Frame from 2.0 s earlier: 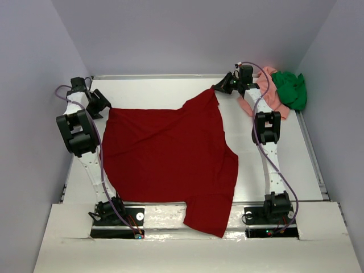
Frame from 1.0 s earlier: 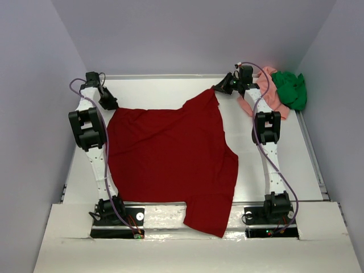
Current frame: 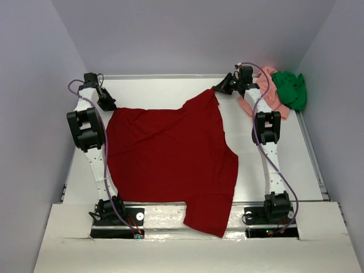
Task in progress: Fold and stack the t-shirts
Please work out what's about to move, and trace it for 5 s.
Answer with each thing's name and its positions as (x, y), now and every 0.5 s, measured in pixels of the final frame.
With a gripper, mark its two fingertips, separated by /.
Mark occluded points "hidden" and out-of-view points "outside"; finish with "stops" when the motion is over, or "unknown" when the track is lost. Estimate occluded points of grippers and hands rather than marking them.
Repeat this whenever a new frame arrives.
red t-shirt: (173, 159) (173, 158) (173, 158) (173, 158) (172, 158) (172, 163) (172, 165) (172, 167) stops
robot's left gripper: (117, 109)/(117, 109) (117, 110)/(117, 110) (114, 104)/(114, 104) (113, 106)/(113, 106) (109, 109)/(109, 109) (102, 118)/(102, 118) (102, 120)/(102, 120) (102, 124)/(102, 124) (104, 132)/(104, 132) (105, 136)/(105, 136) (102, 140)/(108, 135)
robot's right gripper: (213, 89)/(213, 89) (215, 81)/(215, 81) (216, 81)/(216, 81) (218, 85)/(218, 85) (220, 92)/(220, 92) (223, 104)/(223, 104) (226, 112)/(226, 112) (227, 121)/(227, 121) (228, 130)/(228, 130) (227, 141)/(227, 141) (223, 153)/(223, 153)

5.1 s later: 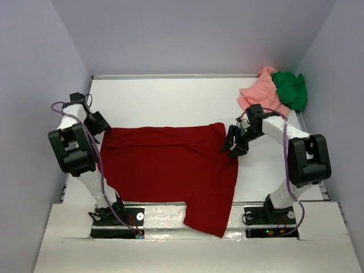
red t-shirt: (172, 169) (172, 169) (172, 169) (172, 169) (172, 169) (172, 169) (172, 169) (172, 169) (172, 169) (173, 163) (177, 152)
robot's left gripper: (99, 142)/(110, 134) (94, 137)/(106, 128) (94, 129)/(105, 120) (95, 127)/(105, 118) (96, 130)/(107, 121) (96, 130)/(107, 121) (102, 132)/(109, 126) (105, 131)/(108, 128) (107, 130)/(107, 130) (106, 125)/(106, 125) (106, 118)/(106, 118)
robot's right gripper: (220, 152)/(228, 157) (219, 130)/(232, 136) (219, 127)/(230, 132) (219, 116)/(227, 121) (219, 120)/(225, 124) (222, 124)/(222, 124) (222, 124)/(222, 124) (221, 124)/(221, 124) (221, 124)/(221, 124) (221, 115)/(221, 115) (226, 109)/(226, 109)

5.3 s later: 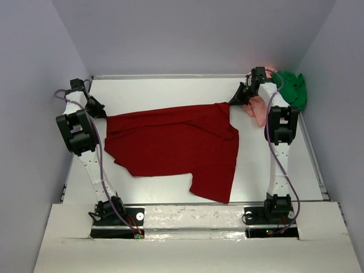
robot's left gripper: (106, 117)/(106, 117) (106, 116)/(106, 116) (107, 116)/(107, 116) (107, 116)/(107, 116) (107, 116)/(107, 116) (108, 112)/(108, 112) (110, 109)/(117, 103) (105, 113)/(112, 107) (107, 108)/(116, 102) (112, 120)/(121, 114) (112, 120)/(121, 114)
robot's right gripper: (230, 105)/(230, 105) (232, 104)/(232, 104) (235, 104)/(235, 104) (236, 104)/(236, 104) (239, 104)/(239, 104) (231, 102)/(231, 102) (222, 98)/(230, 104) (228, 92)/(237, 98) (211, 93)/(220, 95) (207, 105)/(214, 108) (205, 111)/(212, 114)

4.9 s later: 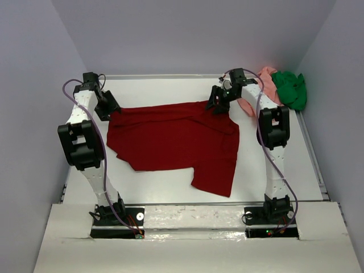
robot's left gripper: (112, 119)/(121, 113) (113, 122)/(122, 116) (114, 123)/(123, 117) (114, 122)/(123, 116) (115, 122)/(123, 117) (115, 122)/(124, 117) (116, 122)/(124, 117) (117, 122)/(125, 117) (114, 129)/(123, 124) (110, 127)/(118, 122) (111, 129)/(119, 123)
robot's right gripper: (205, 110)/(212, 113) (204, 109)/(211, 113) (201, 109)/(206, 111) (203, 114)/(203, 114) (201, 112)/(201, 112) (197, 120)/(197, 120) (197, 125)/(199, 126) (198, 123)/(203, 125) (204, 123)/(204, 123) (205, 124)/(205, 124) (209, 128)/(209, 128)

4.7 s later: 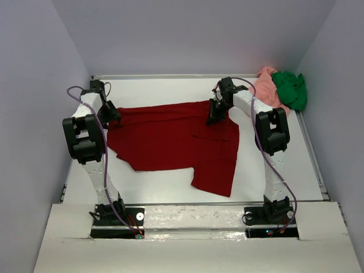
robot's left gripper: (110, 129)/(119, 123) (112, 128)/(119, 124) (114, 122)/(114, 122) (112, 120)/(112, 120) (103, 126)/(115, 119) (106, 133)/(118, 124) (121, 156)/(129, 147) (119, 164)/(124, 155) (121, 169)/(123, 159) (111, 164)/(109, 156) (110, 167)/(107, 159)

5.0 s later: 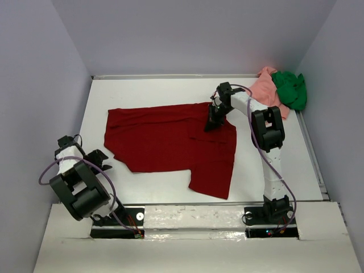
robot's left gripper: (110, 167)/(107, 159) (111, 167)/(108, 160) (117, 160)/(114, 153) (115, 156)/(115, 156) (101, 161)/(101, 161) (105, 171)/(105, 171) (82, 178)/(84, 163) (89, 164)/(101, 150) (97, 176)/(110, 164) (103, 181)/(113, 170) (106, 178)/(112, 172)

